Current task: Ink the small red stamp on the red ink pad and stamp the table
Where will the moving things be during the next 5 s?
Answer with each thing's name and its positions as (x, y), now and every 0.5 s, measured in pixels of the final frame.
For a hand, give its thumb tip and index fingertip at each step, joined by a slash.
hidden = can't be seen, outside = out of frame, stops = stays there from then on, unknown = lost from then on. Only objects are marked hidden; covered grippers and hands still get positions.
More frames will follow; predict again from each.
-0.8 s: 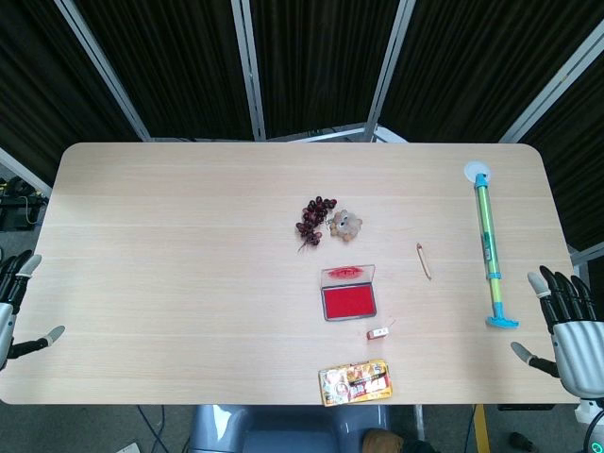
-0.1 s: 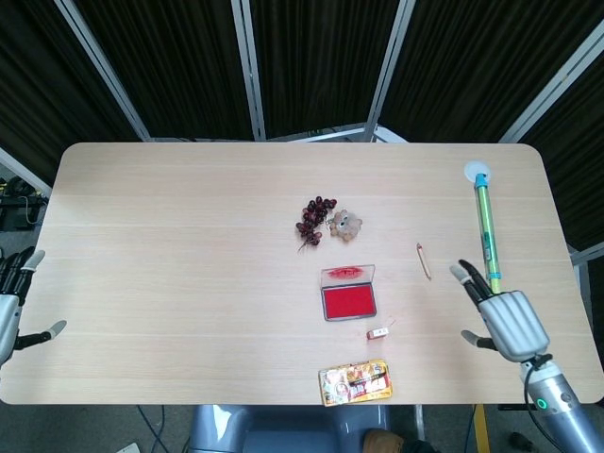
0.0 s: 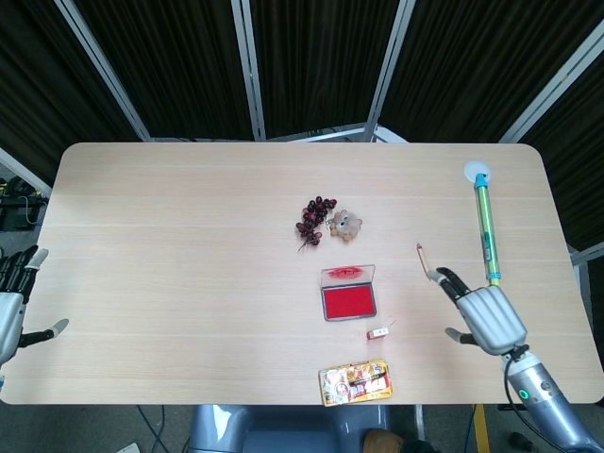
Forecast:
small red and white stamp: (377, 333) (377, 333) (377, 333) (378, 333) (376, 328) (357, 296) (354, 299) (359, 301) (361, 302) (391, 311) (404, 323)
left robot hand: (67, 321)/(46, 251) (67, 319)/(48, 250) (70, 319)/(53, 250) (71, 319)/(55, 251) (73, 320)/(57, 252) (72, 319)/(55, 251) (71, 316)/(53, 247) (72, 316)/(55, 248) (73, 316)/(56, 248) stops
right robot hand: (447, 330)/(428, 274) (388, 342)/(369, 303) (381, 341)/(366, 318) (379, 339)/(368, 324) (377, 334)/(367, 321) (355, 302)/(346, 289) (350, 305)/(341, 292) (355, 307)/(346, 293) (357, 308)/(349, 294) (390, 317)/(381, 304) (404, 328)/(396, 315)

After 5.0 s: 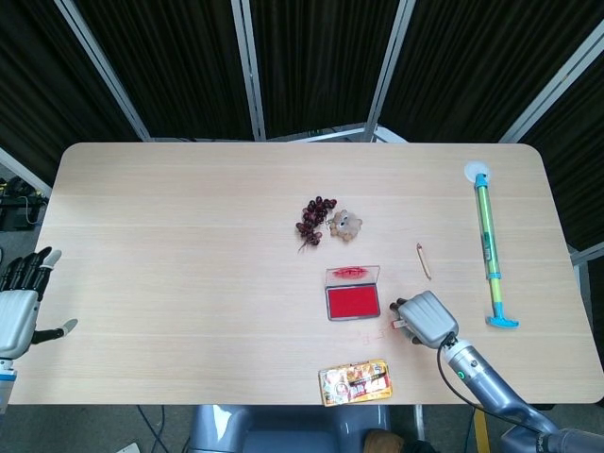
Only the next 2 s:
left robot hand: (75, 321)/(59, 251) (74, 320)/(58, 251) (72, 320)/(54, 251) (69, 322)/(50, 252) (63, 325)/(42, 254)
right robot hand: (404, 328)/(396, 315) (402, 332)/(391, 320) (417, 333)/(403, 303) (442, 333)/(432, 285) (494, 334)/(508, 266)

